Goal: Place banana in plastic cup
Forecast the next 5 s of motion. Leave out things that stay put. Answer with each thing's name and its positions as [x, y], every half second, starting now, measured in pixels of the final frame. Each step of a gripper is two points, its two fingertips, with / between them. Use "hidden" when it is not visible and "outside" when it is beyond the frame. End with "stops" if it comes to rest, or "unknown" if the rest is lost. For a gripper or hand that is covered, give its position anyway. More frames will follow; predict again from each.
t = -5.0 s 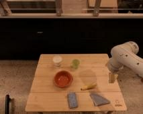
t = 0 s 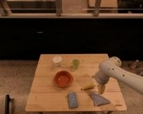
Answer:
robot's right gripper: [99, 92]/[92, 77] [98, 92]/[91, 77] [96, 92]/[90, 78] [95, 92]/[90, 78] [94, 92]/[89, 78] [93, 91]/[89, 79] [92, 88]/[90, 82] [91, 84]/[91, 83] [92, 80]/[92, 78] [93, 86]/[90, 76] [94, 89]/[88, 75]

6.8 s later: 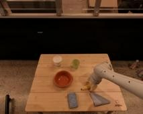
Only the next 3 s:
yellow banana: [89, 87] [89, 87] [89, 86] [89, 83] [89, 79] [88, 75] [84, 73]
robot's right gripper: [91, 89]/[88, 79] [90, 84]/[89, 83] [90, 84]/[90, 83] [91, 80]/[91, 80] [91, 77]/[90, 76] [89, 73]/[88, 72] [84, 71]/[84, 70]

